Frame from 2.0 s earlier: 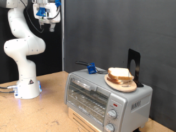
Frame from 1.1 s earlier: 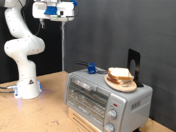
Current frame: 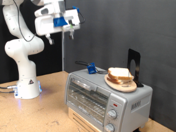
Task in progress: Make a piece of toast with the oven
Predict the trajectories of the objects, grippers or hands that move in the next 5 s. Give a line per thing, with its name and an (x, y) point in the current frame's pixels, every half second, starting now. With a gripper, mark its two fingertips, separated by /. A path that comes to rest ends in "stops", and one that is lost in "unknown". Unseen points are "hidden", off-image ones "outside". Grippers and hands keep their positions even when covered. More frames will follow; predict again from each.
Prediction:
glass oven door with handle: (86, 101) (86, 101) (86, 101) (86, 101) (86, 101) (84, 103) (80, 106) (76, 109) (73, 114) (70, 120) (69, 125)
gripper: (53, 44)/(70, 40) (61, 62)/(76, 57) (64, 68)/(79, 63) (64, 74)/(78, 68) (68, 81)/(81, 76) (60, 85)/(74, 80) (48, 90)/(64, 86) (41, 101)/(59, 97) (36, 110)/(54, 106) (29, 118)/(48, 116) (26, 130)/(46, 128)

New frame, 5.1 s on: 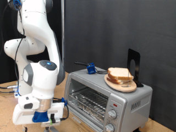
gripper: (27, 131)/(46, 129) (24, 128)/(42, 124) (34, 121)/(51, 114) (43, 102)/(58, 91) (41, 83)/(55, 73) (53, 76)/(66, 65) (67, 64)/(75, 56) (76, 55)/(79, 48) (82, 41)/(81, 37) (82, 44)/(83, 40) (83, 47)/(84, 44)

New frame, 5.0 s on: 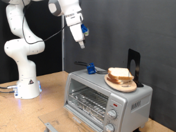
spatula with blue grip block: (93, 68) (93, 68) (93, 68) (93, 68) (93, 68) (93, 68) (93, 68) (93, 68) (92, 68) (92, 67) (93, 63)
gripper: (83, 47)/(84, 44) (84, 51)/(85, 48) (85, 59)/(86, 55) (88, 65)/(88, 61) (91, 67)/(90, 62) (92, 70)/(91, 65) (93, 70)/(92, 64) (91, 70)/(90, 65) (90, 71)/(90, 65) (90, 70)/(89, 67) (90, 69)/(90, 66)

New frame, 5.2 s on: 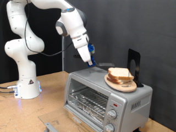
spatula with blue grip block: (93, 61) (86, 59) (79, 58) (72, 57) (68, 57) (67, 57) (68, 57) (71, 58) (75, 61) (80, 62) (84, 63)
gripper: (91, 64)/(91, 61) (91, 61)/(92, 58) (80, 60)/(82, 57) (66, 60)/(69, 57) (63, 60)/(66, 58) (63, 59)/(65, 57) (64, 60)/(66, 57) (66, 60)/(68, 58) (71, 63)/(73, 60) (77, 65)/(78, 62) (81, 65)/(82, 63)

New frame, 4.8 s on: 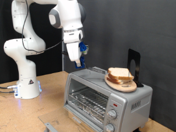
spatula with blue grip block: (83, 63) (85, 63) (87, 62) (88, 61) (86, 60) (85, 62) (85, 66) (84, 66) (81, 64) (80, 64) (84, 64)
gripper: (79, 66)/(80, 63) (83, 65)/(84, 63) (85, 65)/(86, 62) (85, 63)/(85, 60) (83, 61)/(84, 59) (81, 65)/(83, 63) (81, 69)/(83, 66) (81, 68)/(83, 65) (77, 66)/(78, 64) (76, 67)/(78, 64) (80, 67)/(82, 64)

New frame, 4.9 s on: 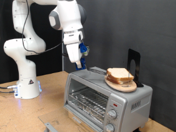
spatula with blue grip block: (84, 65) (85, 64) (85, 63) (85, 62) (88, 63) (92, 63) (94, 61) (95, 64) (95, 67) (98, 68) (100, 68)
gripper: (80, 67)/(81, 64) (82, 66)/(83, 63) (82, 65)/(83, 63) (82, 64)/(83, 62) (85, 65)/(86, 63) (89, 66)/(89, 63) (91, 63)/(93, 60) (91, 67)/(92, 64) (92, 70)/(93, 67) (95, 71)/(96, 68) (99, 71)/(100, 68)

